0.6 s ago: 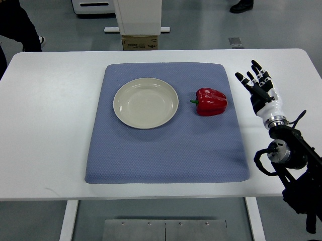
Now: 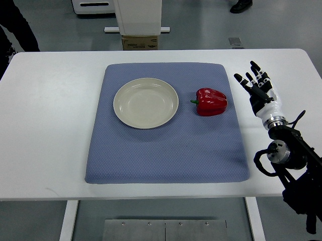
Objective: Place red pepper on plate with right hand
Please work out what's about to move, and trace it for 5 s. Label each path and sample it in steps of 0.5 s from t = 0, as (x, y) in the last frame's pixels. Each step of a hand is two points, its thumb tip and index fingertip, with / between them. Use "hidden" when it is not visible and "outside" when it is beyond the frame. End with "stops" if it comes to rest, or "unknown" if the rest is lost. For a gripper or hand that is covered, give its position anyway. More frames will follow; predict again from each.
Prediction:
red bell pepper: (211, 102) (211, 102) (211, 102) (211, 102) (211, 102) (211, 102) (209, 102) (208, 102) (205, 101) (198, 81) (163, 84)
right robot hand: (235, 75)/(252, 62) (236, 76)/(252, 63) (237, 76)/(252, 65) (236, 75)/(251, 63) (222, 86)/(233, 62) (203, 104)/(206, 72) (200, 109)/(200, 78) (199, 112)/(199, 83) (198, 113)/(198, 87) (191, 93)/(191, 66) (155, 97)/(154, 69)

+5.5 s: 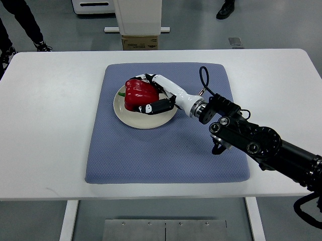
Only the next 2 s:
red bell pepper: (141, 95) (145, 103) (149, 104) (151, 110) (151, 111)
right robot hand: (133, 108)/(130, 79) (137, 116)/(135, 88) (141, 116)/(140, 90) (142, 119)/(140, 88) (154, 92)/(159, 62)

